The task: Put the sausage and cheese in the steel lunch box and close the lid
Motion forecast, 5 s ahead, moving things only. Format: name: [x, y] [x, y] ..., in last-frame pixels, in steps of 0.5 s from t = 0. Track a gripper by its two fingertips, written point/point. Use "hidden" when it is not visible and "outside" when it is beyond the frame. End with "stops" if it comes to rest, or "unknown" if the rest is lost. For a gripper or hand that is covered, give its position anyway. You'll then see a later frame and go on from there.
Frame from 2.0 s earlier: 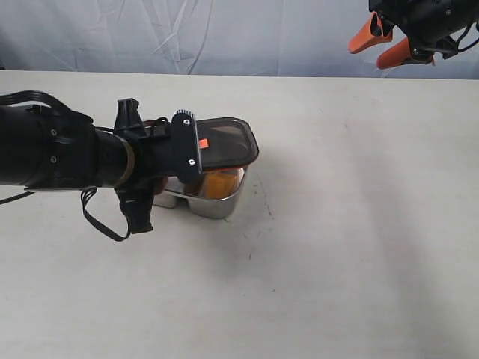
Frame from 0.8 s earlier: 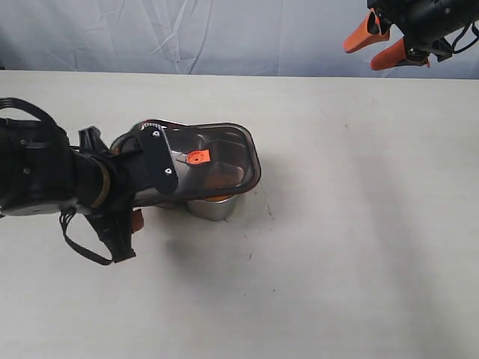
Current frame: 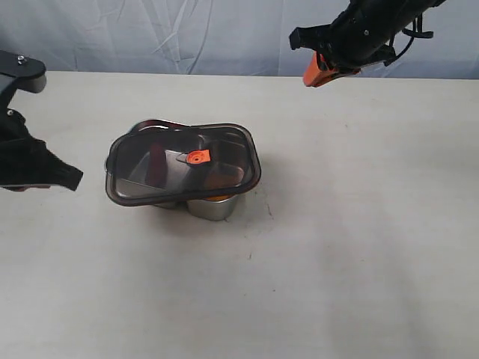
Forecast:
dark translucent lid with orange valve: [184, 163] [184, 163] [184, 163] [186, 160] [187, 159] [188, 159] [187, 156] [187, 156] [185, 159] [184, 153] [182, 156]
robot's left gripper: [47, 177]/[52, 178] [99, 220]/[100, 220] [119, 223]/[119, 223] [121, 205]/[122, 205] [121, 207]/[121, 207] [122, 200]/[122, 200] [104, 195]/[104, 195] [103, 195]/[104, 195] [105, 190]/[106, 190] [104, 181]/[105, 181] [100, 180]/[101, 180]
robot's right gripper: [305, 81]/[310, 81] [289, 72]/[289, 72] [244, 85]/[244, 85] [237, 112]/[237, 112] [238, 126]/[238, 126] [243, 116]/[243, 116] [256, 114]/[256, 114] [251, 120]/[251, 120] [249, 132]/[249, 132] [249, 124]/[249, 124] [247, 130]/[247, 130]

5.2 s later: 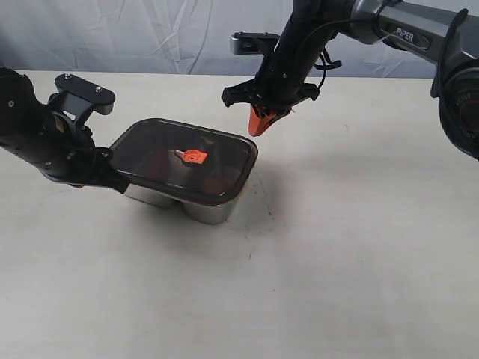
robot's left gripper: [101, 179]/[101, 179] [86, 183]/[87, 183] [91, 129]/[91, 130] [107, 128]/[107, 128] [115, 129]/[115, 129] [122, 138]/[122, 138] [125, 139]/[126, 140] [131, 144]/[132, 145] [104, 115]/[104, 115] [79, 164]/[80, 164] [96, 171]/[96, 172]
robot's right gripper: [252, 133]/[252, 133] [266, 121]/[266, 121] [254, 115]/[254, 115] [221, 118]/[221, 118] [246, 135]/[246, 135] [230, 163]/[230, 163] [229, 172]/[229, 172] [228, 173]/[228, 173] [228, 175]/[228, 175] [230, 171]/[230, 171] [229, 171]/[229, 171]

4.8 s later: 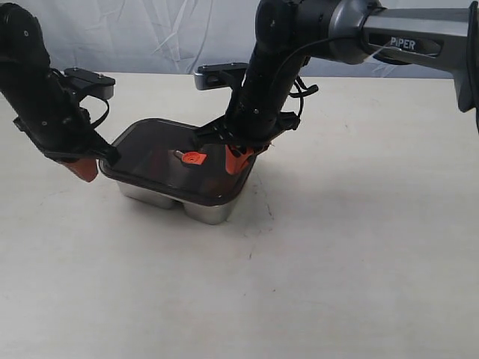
robot's left gripper: [93, 175]/[93, 175] [98, 170]/[98, 170] [104, 124]/[104, 124] [121, 139]/[121, 139] [127, 151]/[128, 151] [128, 151]/[128, 151] [129, 151]/[129, 151] [128, 148]/[129, 148] [97, 74]/[97, 74] outside outside
robot's right gripper: [230, 171]/[230, 171] [230, 170]/[230, 170] [231, 170]/[231, 170] [232, 170]/[232, 170] [232, 170]/[232, 170] [231, 176]/[231, 176] [231, 186]/[231, 186] [230, 184]/[230, 184] [254, 102]/[254, 102] [326, 83]/[326, 83] [351, 124]/[351, 124]

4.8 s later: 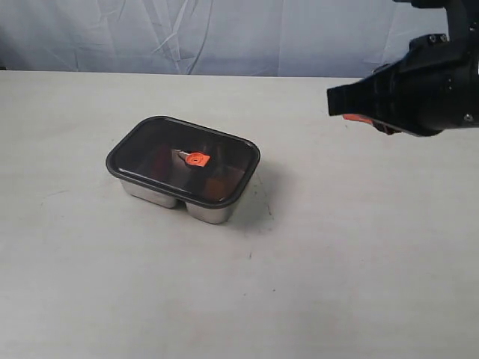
robot's right gripper: [346, 109]/[346, 109] [350, 120]/[350, 120] outside outside outside stops

